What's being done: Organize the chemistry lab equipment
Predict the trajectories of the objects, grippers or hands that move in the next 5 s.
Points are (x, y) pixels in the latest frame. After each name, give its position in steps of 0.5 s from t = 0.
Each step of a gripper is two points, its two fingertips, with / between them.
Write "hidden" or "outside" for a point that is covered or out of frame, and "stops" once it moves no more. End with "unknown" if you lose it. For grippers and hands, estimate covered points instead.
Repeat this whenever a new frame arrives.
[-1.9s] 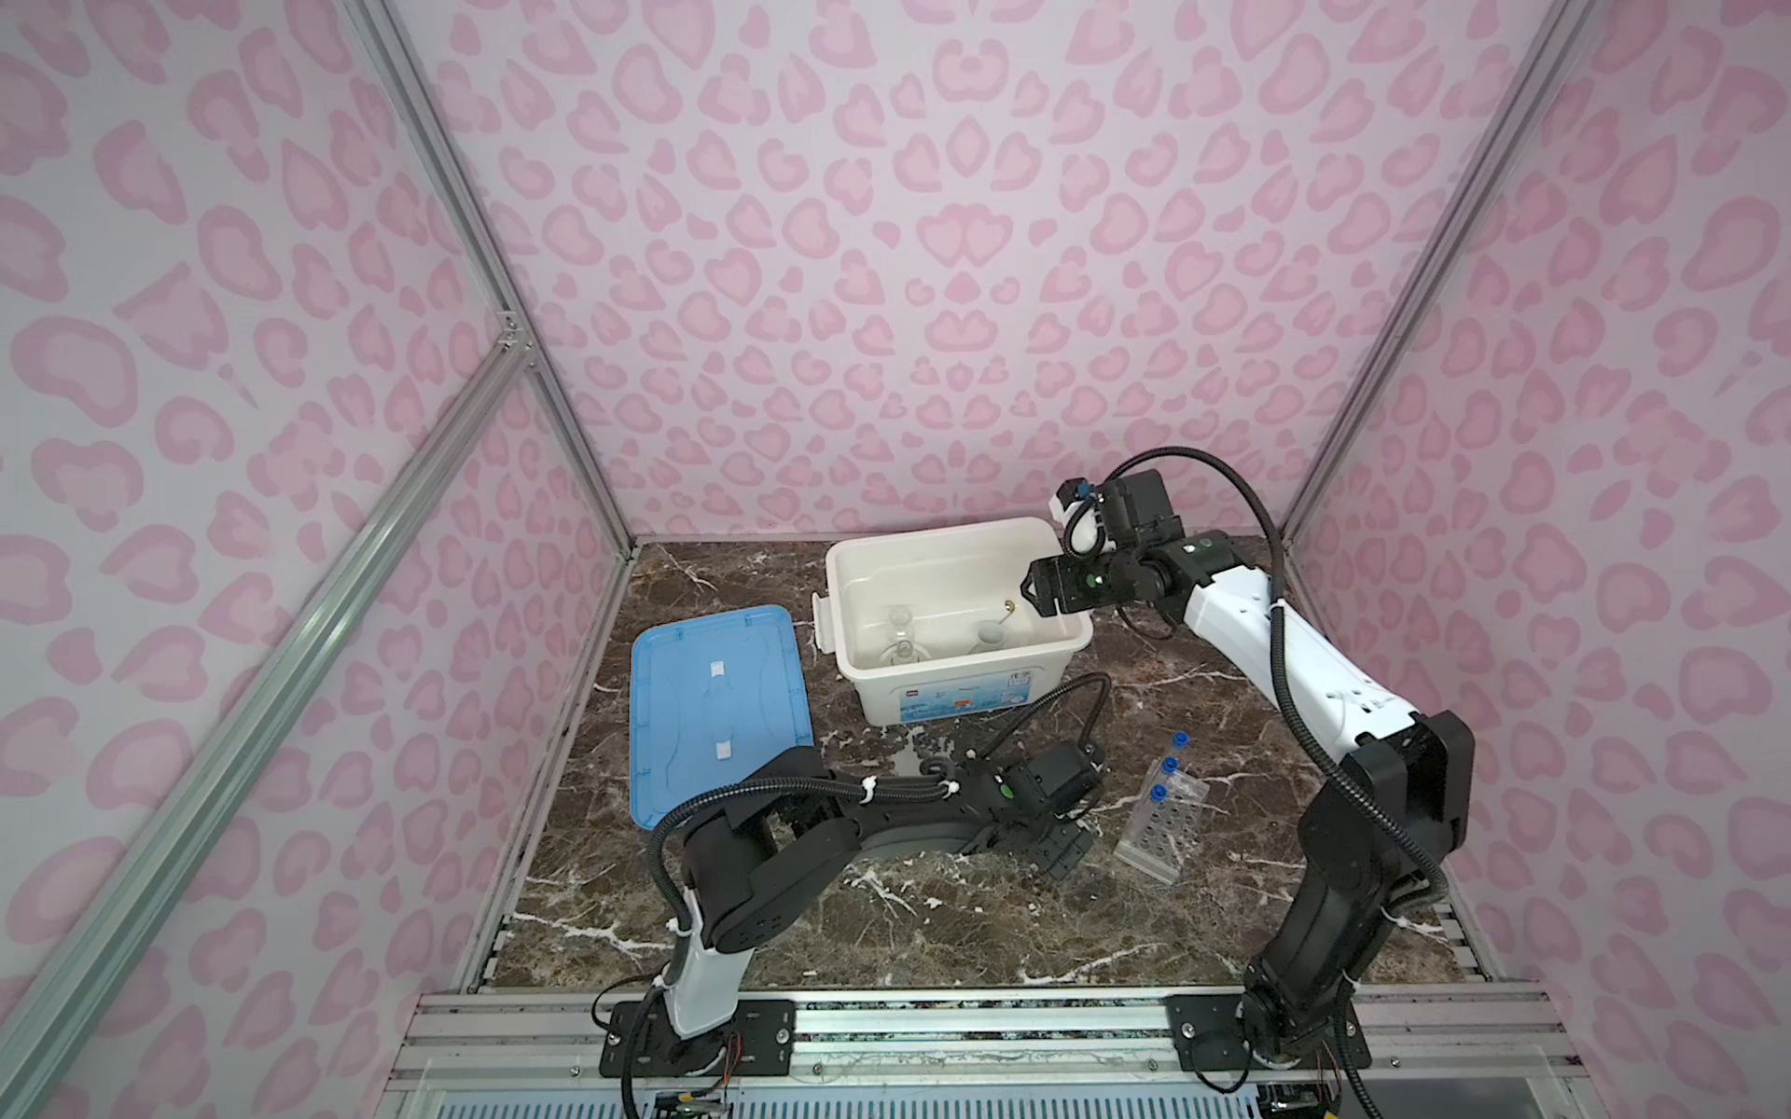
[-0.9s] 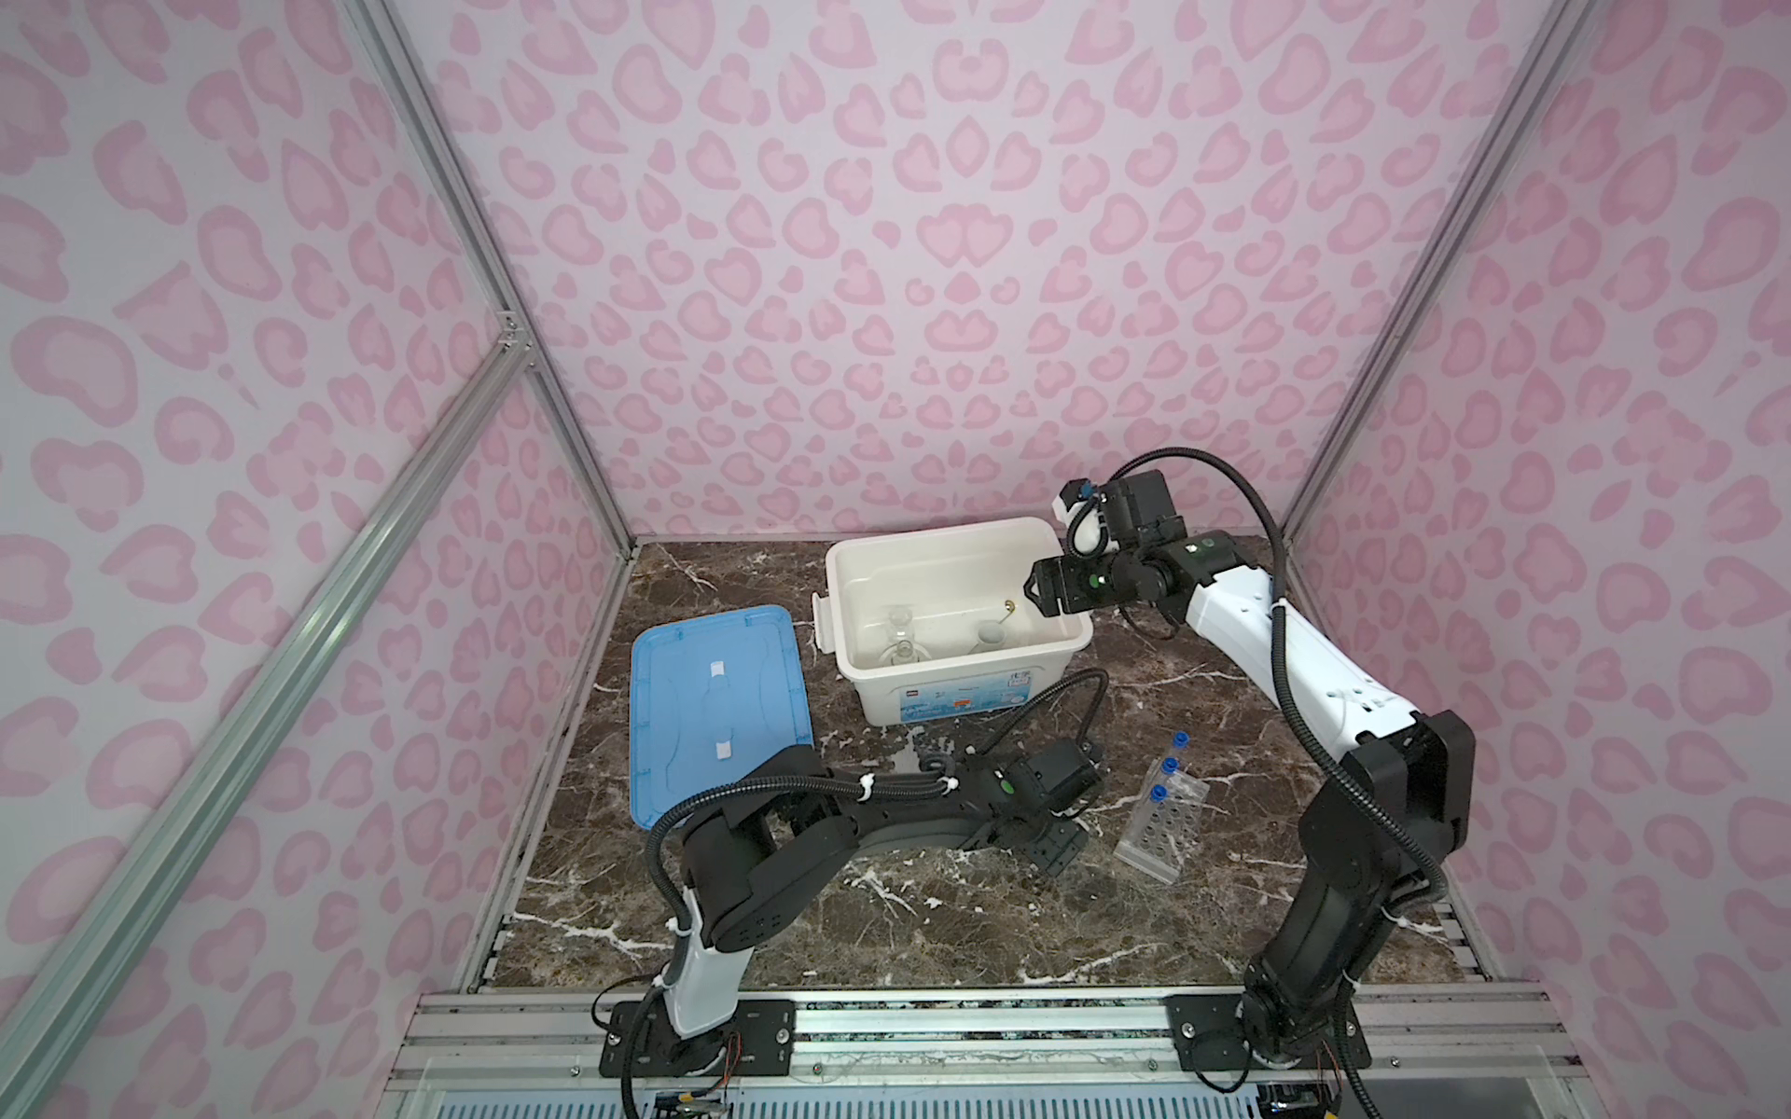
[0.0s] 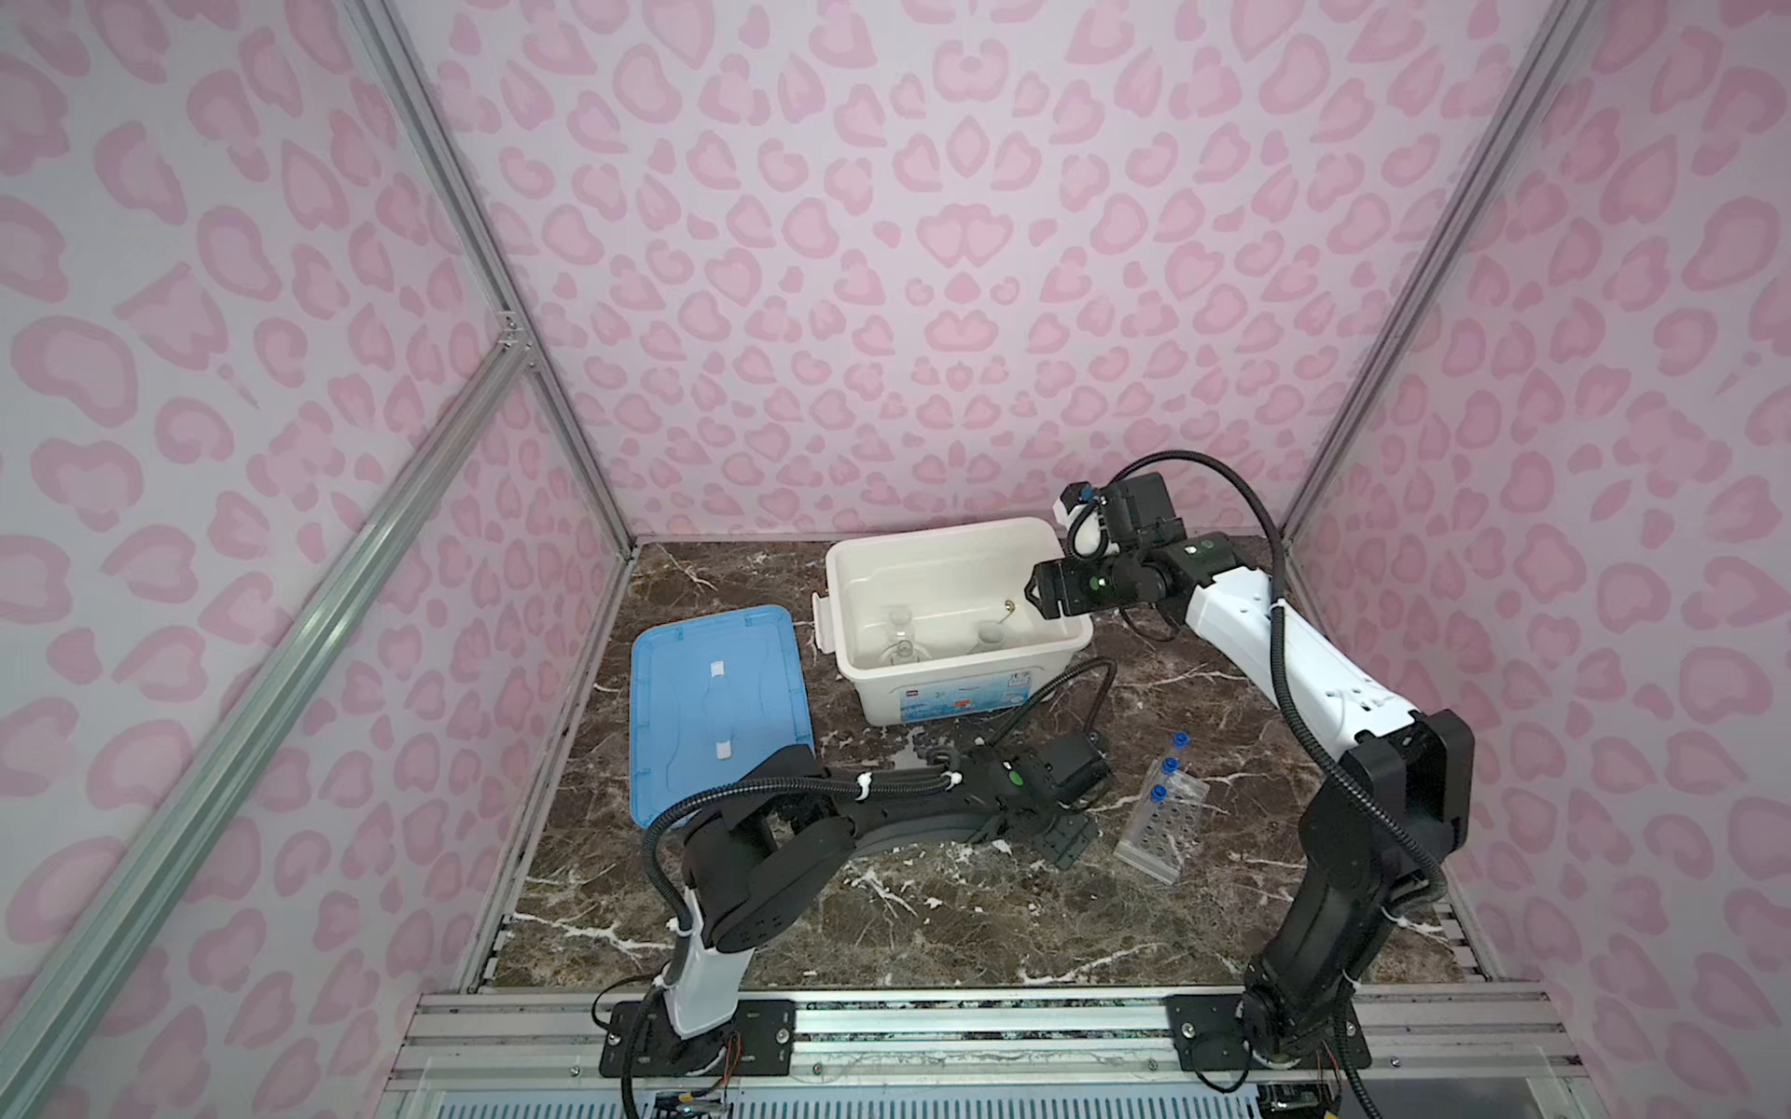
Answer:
robot's left gripper: (1029, 795)/(1077, 838) (1033, 793)/(1077, 839) (1034, 797)/(1072, 837) (1035, 800)/(1069, 837) (1033, 796)/(1068, 833) (1033, 761)/(1070, 798) (994, 694)/(1036, 725) (962, 635)/(1006, 660) (949, 602)/(991, 621) stops
robot's right gripper: (1028, 593)/(1081, 582) (1028, 592)/(1082, 581) (1029, 593)/(1082, 582) (1031, 590)/(1084, 580) (1031, 588)/(1085, 578) (1042, 586)/(1096, 577) (1061, 592)/(1114, 585) (1059, 605)/(1109, 599) (1054, 619)/(1098, 614) (1054, 633)/(1083, 630) (1047, 642)/(1073, 639)

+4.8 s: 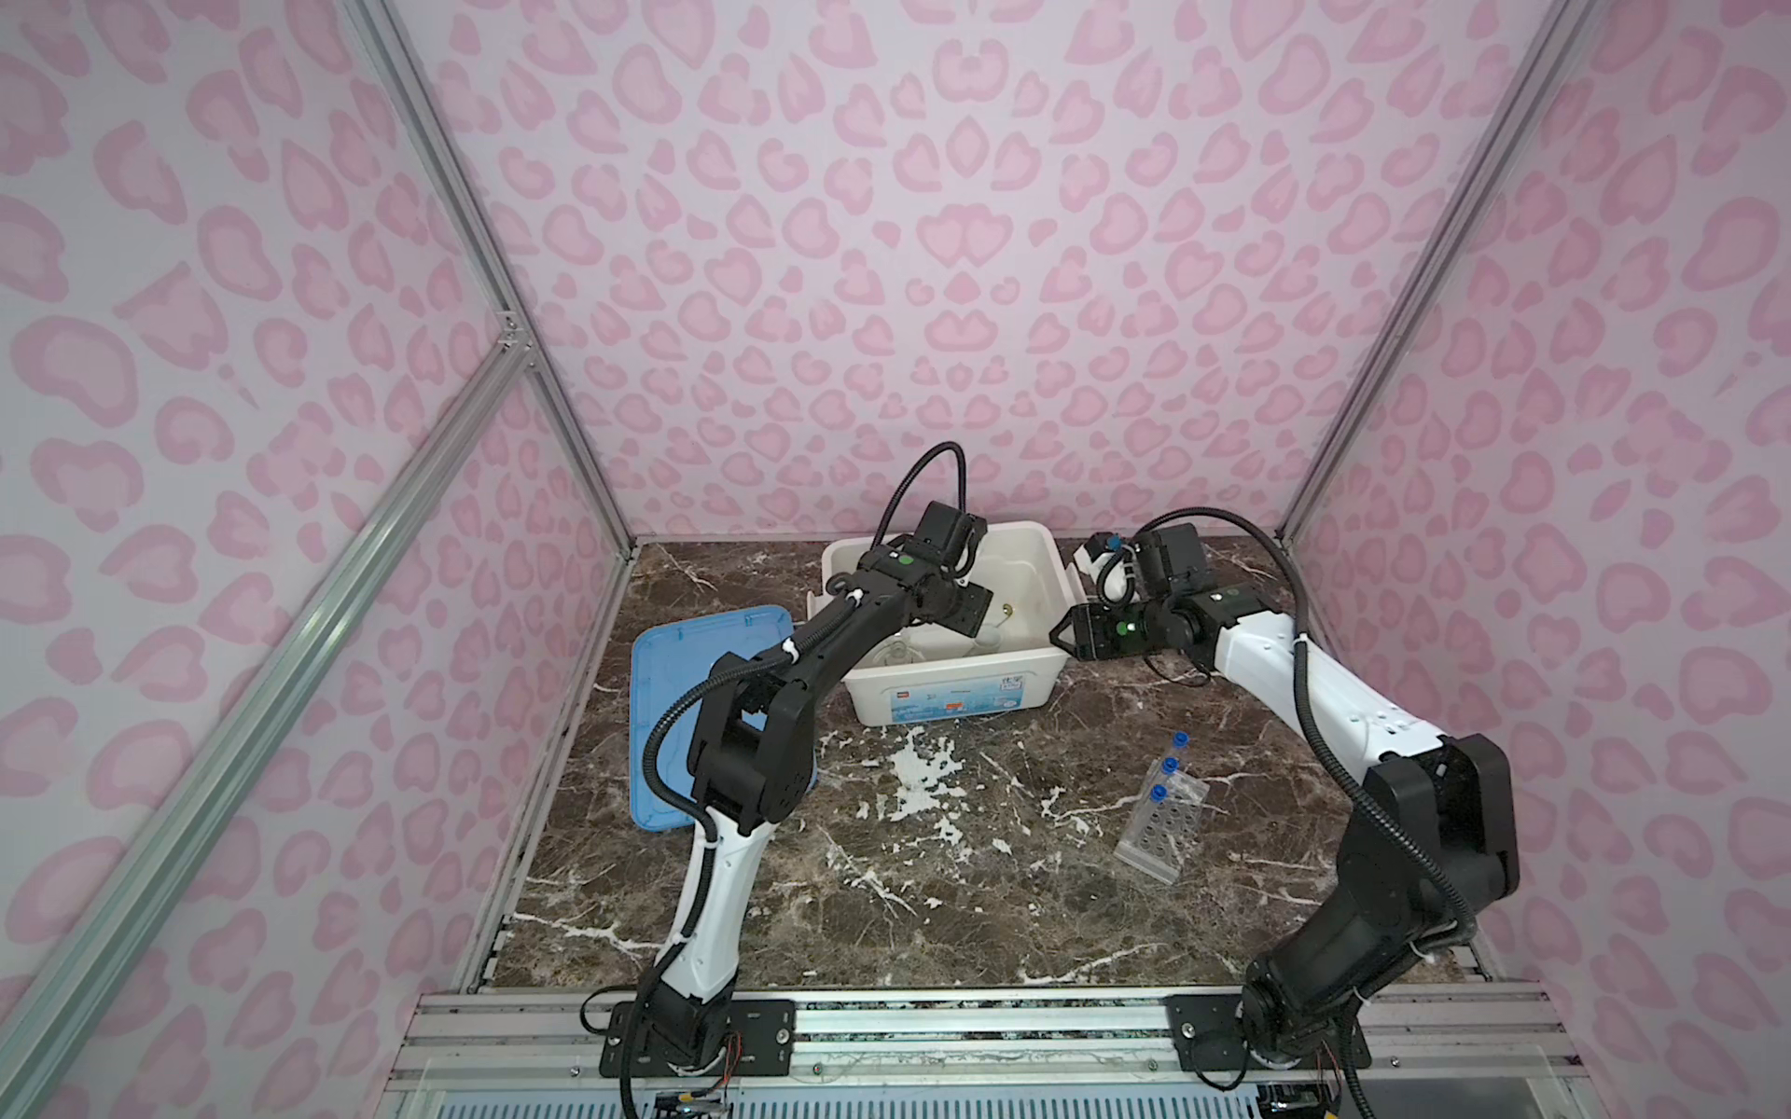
robot's left gripper: (946, 599)/(984, 615) (948, 613)/(984, 630) (945, 622)/(980, 639) (943, 622)/(985, 641) (943, 621)/(993, 643) (929, 579)/(991, 602) (799, 624)/(876, 628) (631, 726)/(700, 688) (603, 772)/(665, 730) (618, 765)/(670, 742) (625, 756)/(661, 740)
robot's right gripper: (1050, 638)/(1077, 635) (1047, 645)/(1073, 642) (1047, 645)/(1073, 642) (1047, 645)/(1074, 642) (1052, 643)/(1081, 641) (1050, 639)/(1087, 637) (1057, 642)/(1099, 639) (1065, 647)/(1107, 643) (1082, 650)/(1124, 647) (1095, 646)/(1138, 645) (1101, 644)/(1143, 647)

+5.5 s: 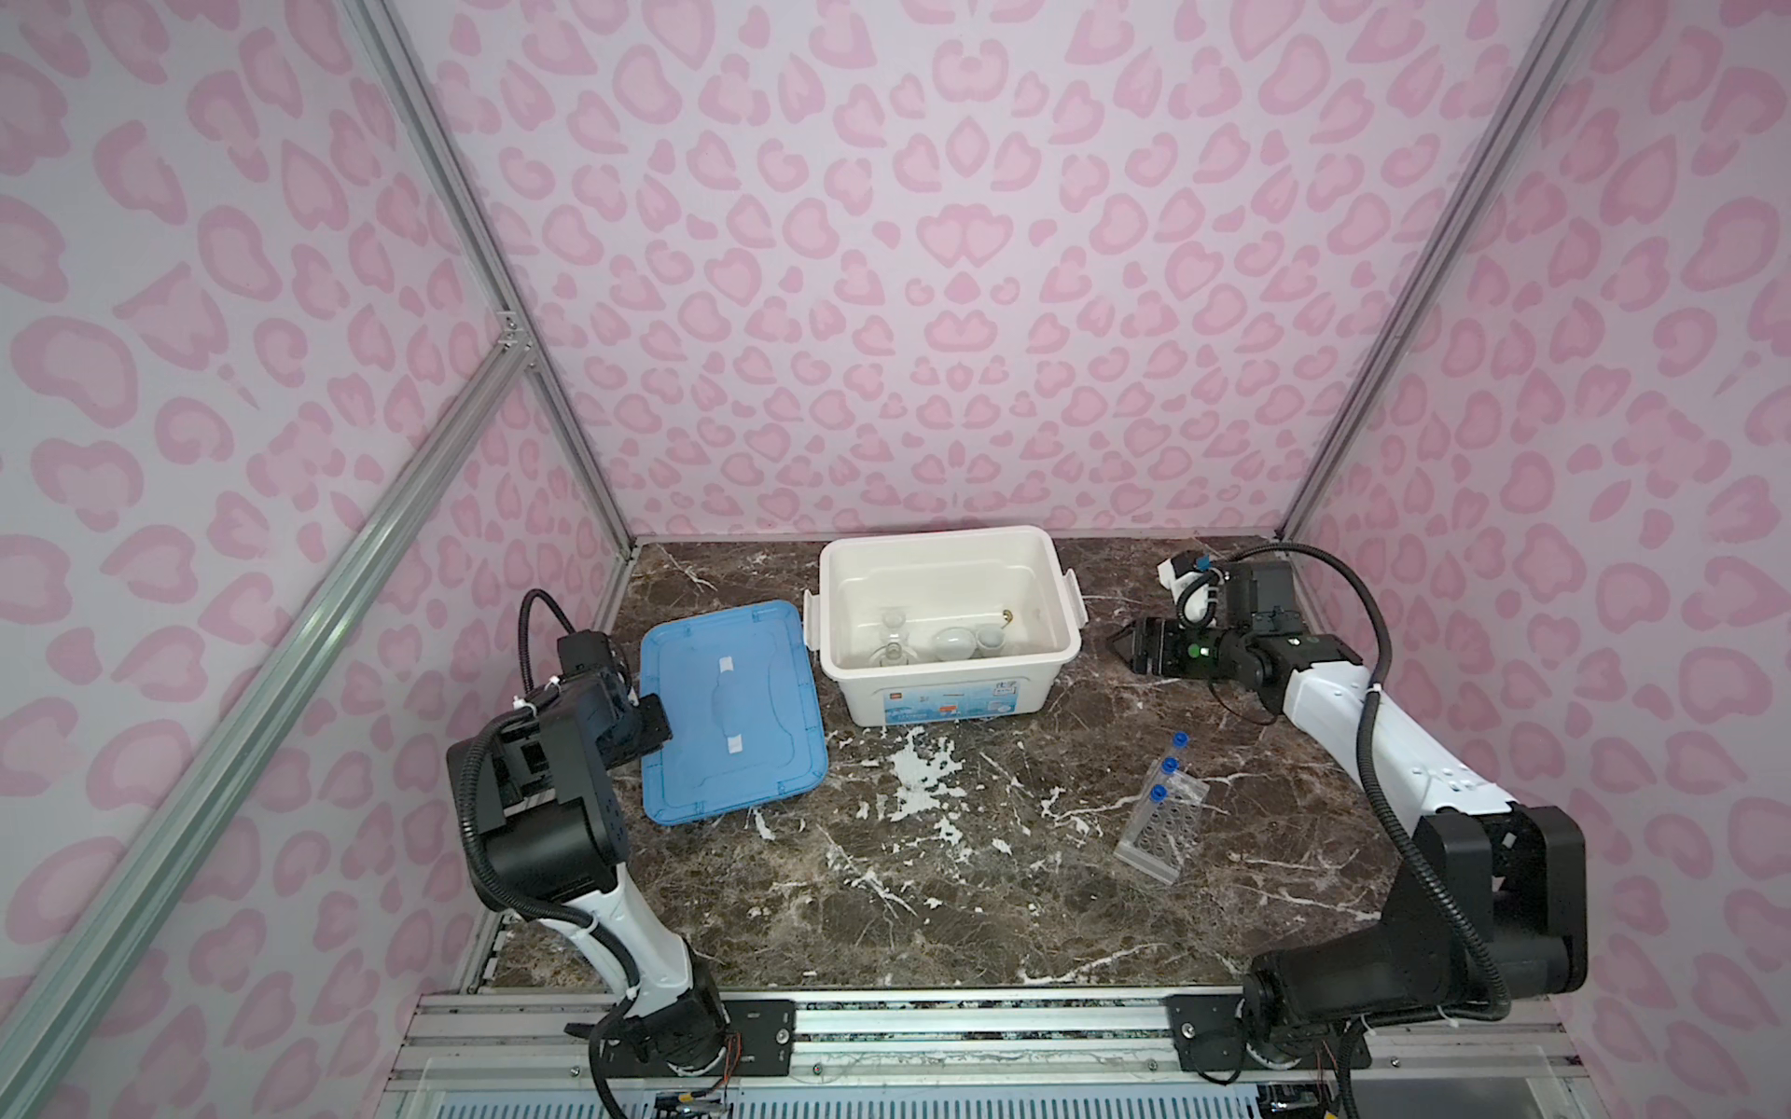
blue plastic lid: (733, 708) (742, 702) (739, 699) (694, 646) (644, 587) (701, 529) (824, 499) (944, 506) (986, 508) (999, 503) (1008, 497)
robot's left gripper: (643, 749)/(657, 743) (661, 744)/(664, 742) (655, 731)/(657, 730) (611, 686)/(613, 685) (562, 640)/(565, 639) (583, 572)/(586, 571) (732, 534)/(735, 533) (850, 527)/(852, 527) (888, 526)/(890, 525) (906, 523)/(908, 522) (912, 525)/(917, 524)
robot's right gripper: (1108, 642)/(1149, 647) (1109, 639)/(1150, 645) (1107, 634)/(1147, 640) (1092, 623)/(1131, 629) (1082, 609)/(1122, 614) (1062, 594)/(1101, 598) (1043, 575)/(1077, 576) (1049, 566)/(1075, 569) stops

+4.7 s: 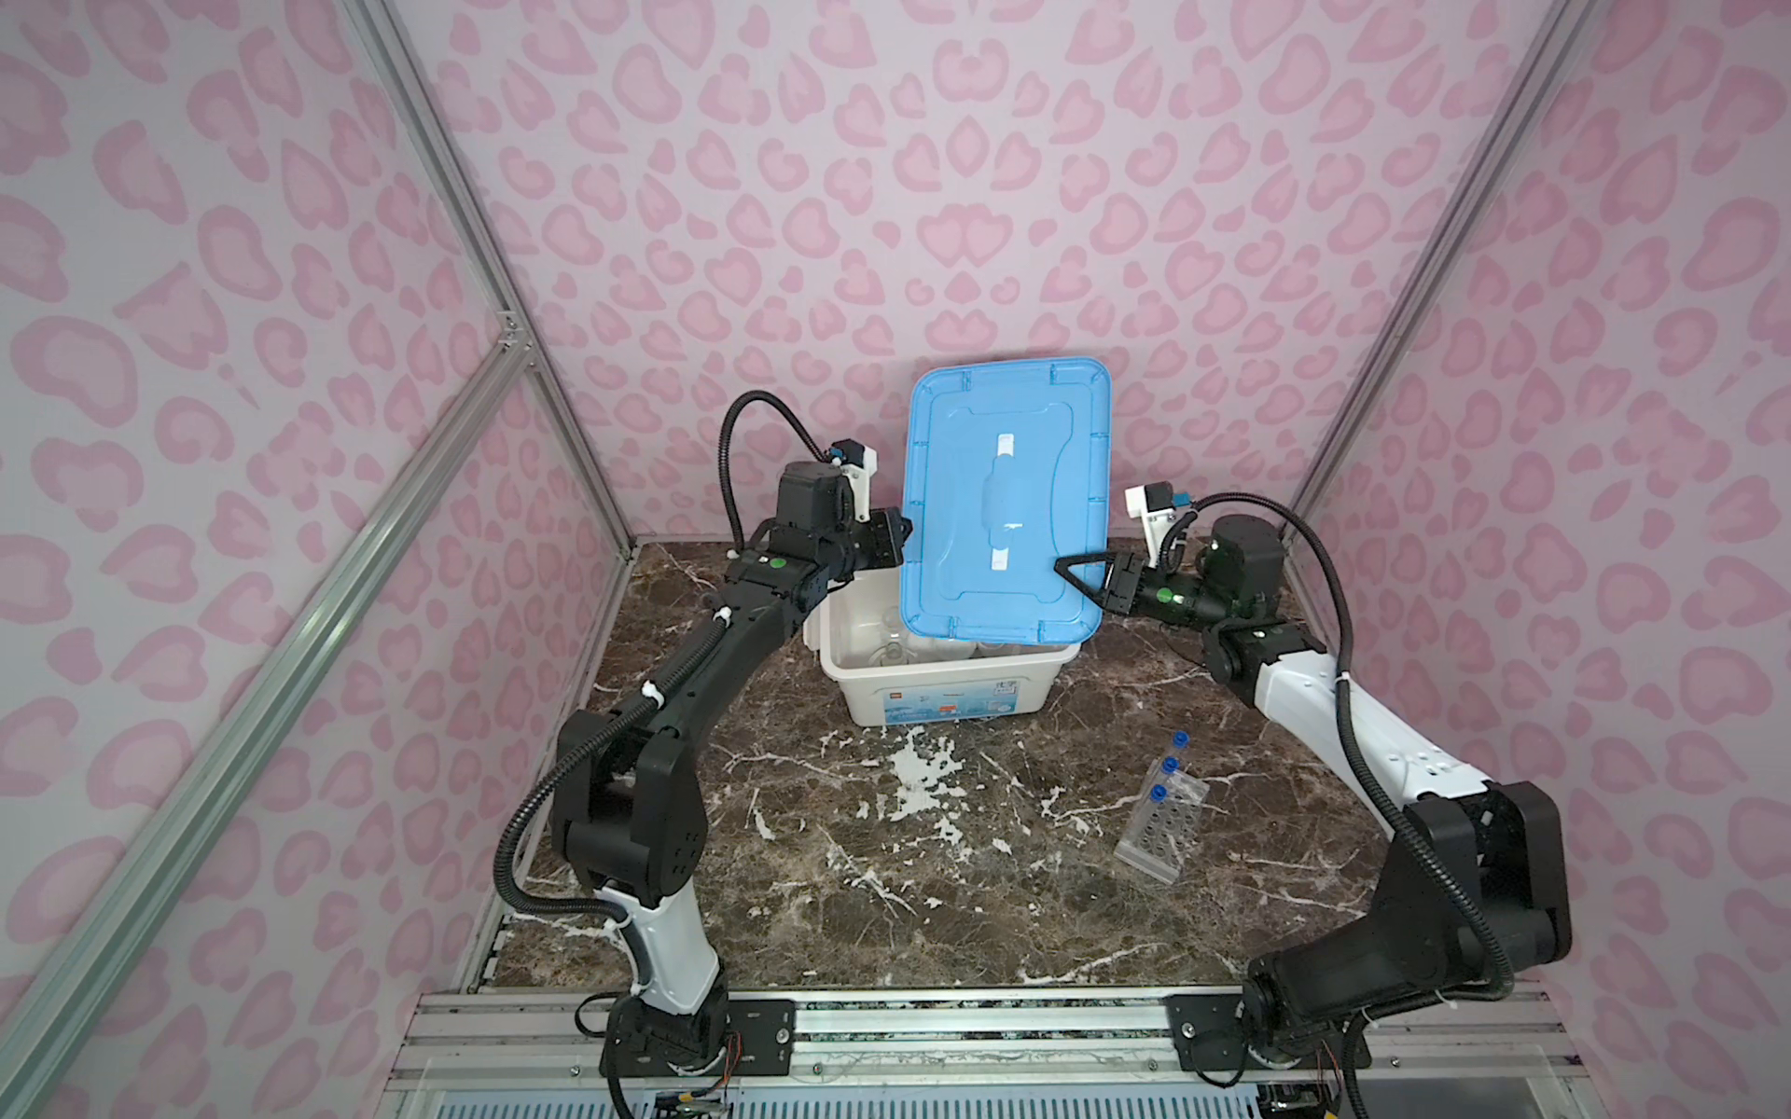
blue plastic lid: (1005, 501) (1010, 494) (1019, 473) (1002, 478) (963, 484) (963, 501) (956, 538) (959, 557) (953, 571) stops
robot's left gripper: (910, 526)/(912, 526) (907, 525)/(922, 523) (854, 508)/(914, 497) (843, 476)/(888, 459) (830, 435)/(848, 404) (845, 479)/(855, 439) (853, 526)/(861, 497) (857, 564)/(861, 549) (850, 585)/(853, 576) stops
robot's right gripper: (1055, 565)/(1062, 566) (1061, 564)/(1065, 565) (1073, 541)/(1080, 540) (1073, 543)/(1083, 538) (1052, 551)/(1060, 543) (1038, 558)/(1043, 550) (1023, 582)/(1027, 574) (1015, 621)/(1025, 597) (1015, 655)/(1030, 615) (1023, 668)/(1050, 618) (1049, 672)/(1087, 626)

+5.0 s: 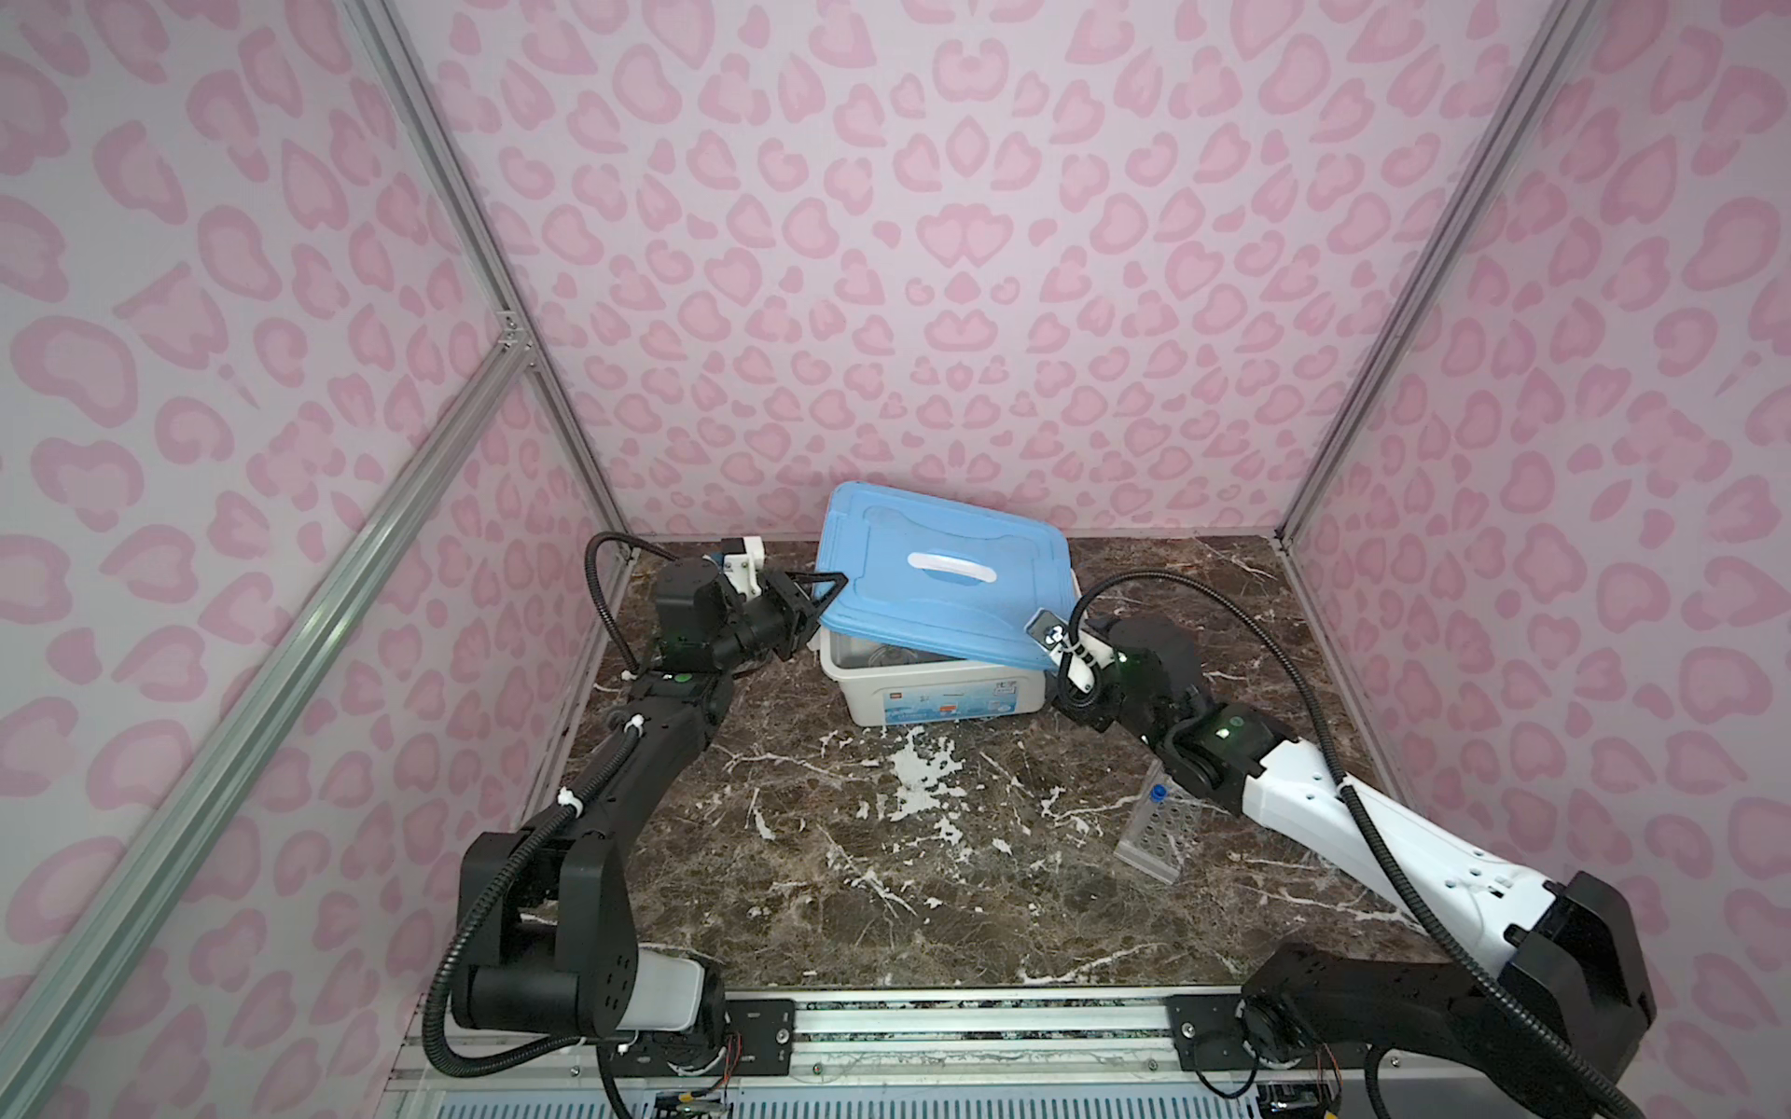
robot's left gripper: (842, 589)/(845, 579) (847, 587)/(850, 578) (844, 587)/(846, 578) (838, 598)/(841, 589) (832, 600)/(836, 591) (830, 604)/(834, 595) (830, 597)/(835, 588) (829, 598)/(833, 589) (807, 631)/(823, 607) (790, 644)/(814, 617) (758, 646)/(804, 605)
robot's right gripper: (1049, 672)/(1087, 626) (1073, 638)/(1120, 608) (1065, 597)/(1100, 590) (1052, 608)/(1077, 608) (1045, 596)/(1063, 598) (1039, 584)/(1057, 587) (1049, 595)/(1070, 599) (1042, 600)/(1062, 604) (1037, 600)/(1054, 604) (1036, 599)/(1054, 603) (1044, 588)/(1072, 594)

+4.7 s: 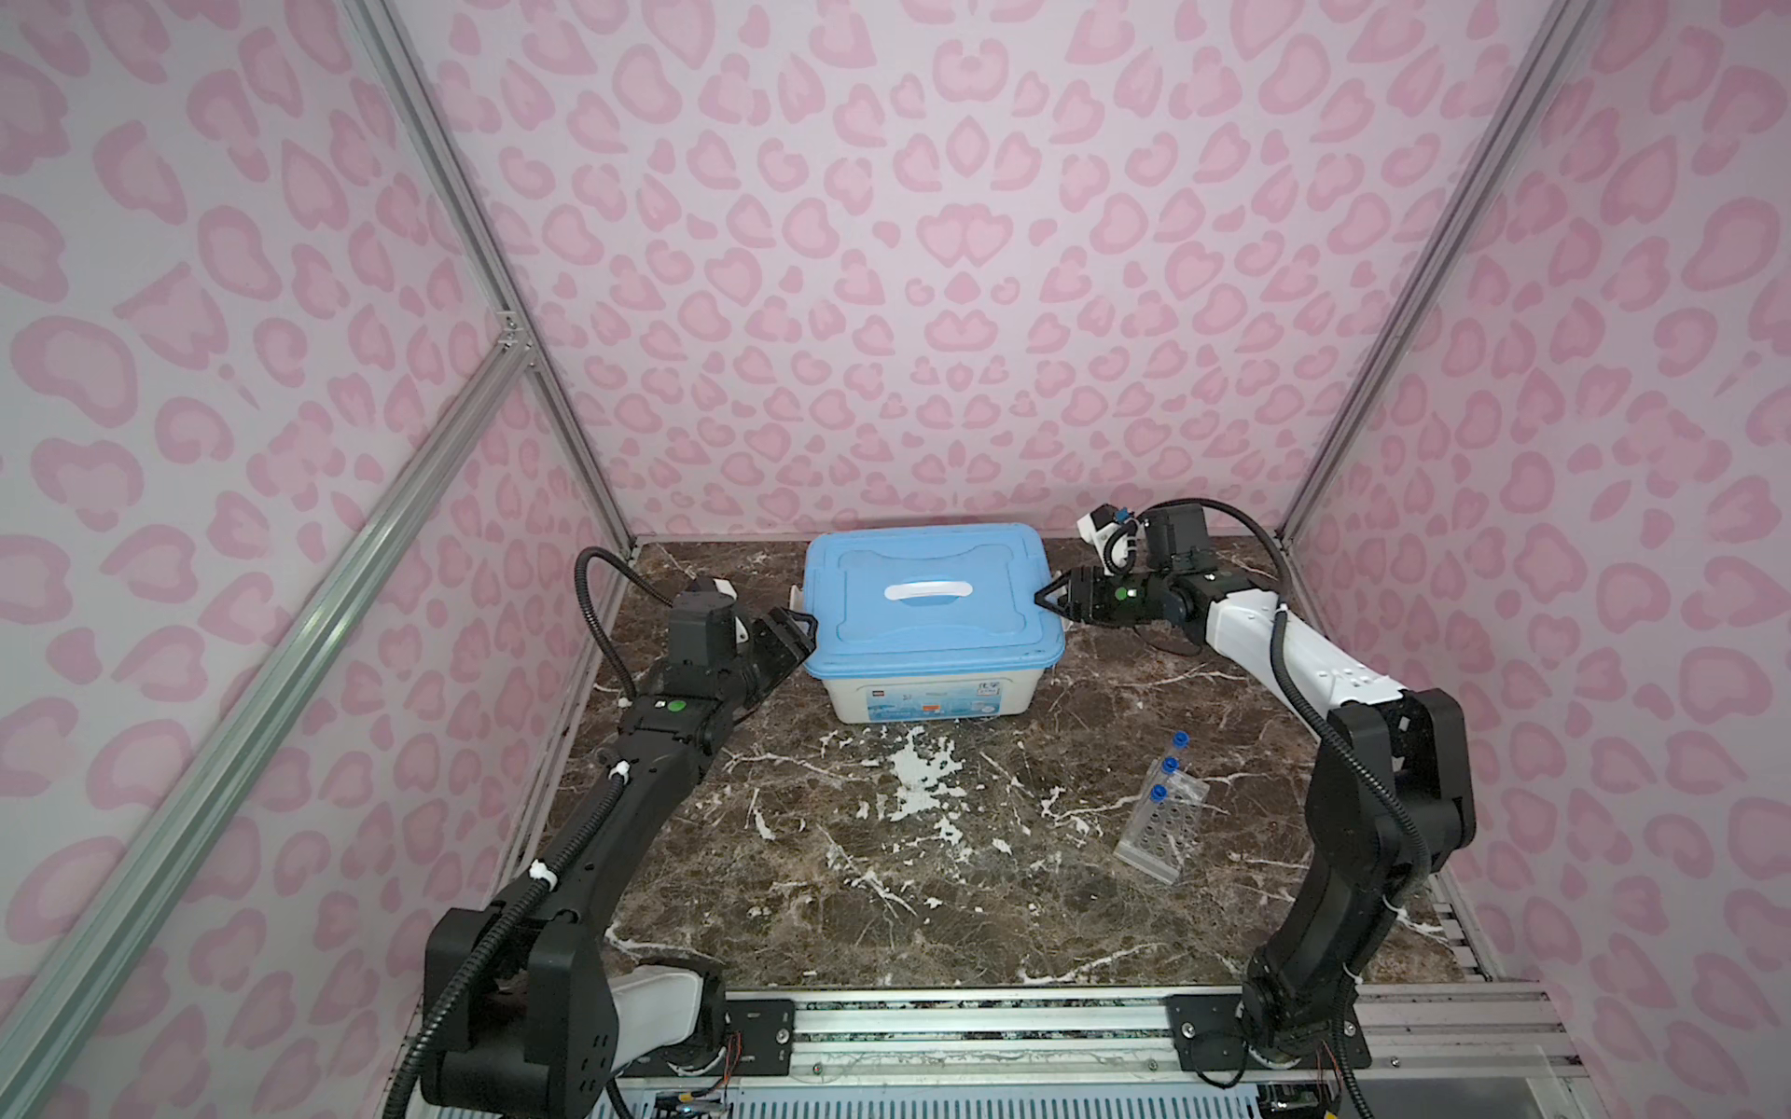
robot's left gripper: (783, 651)/(813, 620) (769, 647)/(812, 609) (796, 640)/(833, 606) (805, 636)/(835, 604) (803, 635)/(830, 608) (803, 631)/(828, 610) (810, 625)/(829, 610) (815, 618)/(830, 610) (815, 619)/(842, 604) (767, 626)/(821, 598) (666, 691)/(735, 663)
robot's right gripper: (1035, 598)/(1056, 603) (1045, 589)/(1077, 596) (1041, 595)/(1071, 611) (1041, 587)/(1059, 603) (1041, 583)/(1058, 594) (1037, 583)/(1056, 591) (1037, 585)/(1057, 590) (1039, 585)/(1058, 587) (1034, 583)/(1062, 586) (1092, 578)/(1138, 584) (1191, 667)/(1260, 675)

